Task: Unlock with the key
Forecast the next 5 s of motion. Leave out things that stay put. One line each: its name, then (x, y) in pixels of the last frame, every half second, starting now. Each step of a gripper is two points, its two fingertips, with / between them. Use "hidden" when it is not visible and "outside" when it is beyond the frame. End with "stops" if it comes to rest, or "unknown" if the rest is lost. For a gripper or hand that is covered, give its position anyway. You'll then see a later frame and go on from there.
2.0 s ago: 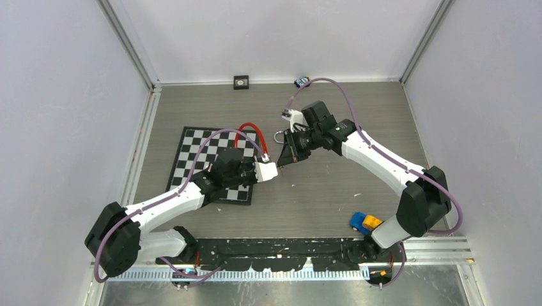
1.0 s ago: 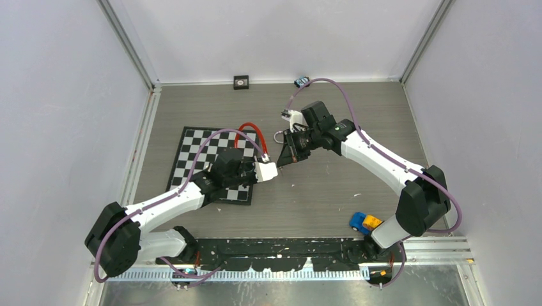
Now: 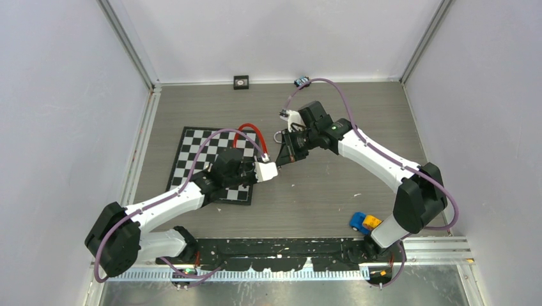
red cable lock: (252, 151) (250, 152) (248, 153) (262, 157) (263, 169) (263, 172) (261, 169) (259, 162) (256, 156) stops
small silver keys: (280, 168) (279, 166) (276, 166) (282, 171) (284, 176) (282, 181) (282, 177) (283, 169) (284, 161) stops
robot's left gripper: (263, 168)/(265, 173) (264, 167)/(266, 172) (262, 169)/(264, 174) (271, 171)/(272, 176) (273, 181)/(273, 186) (273, 186)/(272, 190) (273, 186)/(272, 190) (272, 178)/(272, 182) (272, 163)/(274, 168) stops
robot's right gripper: (277, 164)/(277, 164) (275, 163)/(275, 163) (273, 161)/(277, 160) (291, 166)/(295, 156) (290, 185)/(290, 170) (286, 183)/(285, 172) (284, 179)/(284, 176) (285, 171)/(285, 170) (289, 157)/(292, 156) (285, 152)/(294, 151) (278, 157)/(287, 157)

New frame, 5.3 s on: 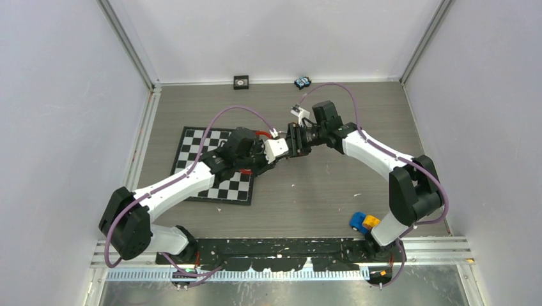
red cable lock: (257, 152) (257, 151) (261, 155) (265, 161) (267, 163) (265, 165) (268, 161) (278, 145) (284, 141) (287, 147) (290, 152)
small silver keys: (286, 157) (285, 159) hidden hidden hidden hidden hidden (340, 150) hidden hidden hidden
robot's left gripper: (272, 160)/(274, 165) (271, 158)/(273, 162) (272, 153)/(278, 170) (274, 140)/(278, 162) (287, 139)/(285, 150) (283, 148)/(282, 150) (276, 140)/(275, 142) (269, 129)/(269, 132) (279, 118)/(280, 120) (276, 130)/(278, 131) (271, 132)/(273, 134)
robot's right gripper: (276, 157)/(281, 157) (275, 157)/(278, 158) (285, 159)/(288, 159) (291, 168)/(294, 167) (292, 168)/(294, 167) (295, 167)/(298, 166) (296, 171)/(299, 170) (312, 155)/(315, 155) (339, 150)/(342, 151) (337, 159)/(340, 162) (335, 158)/(337, 161)

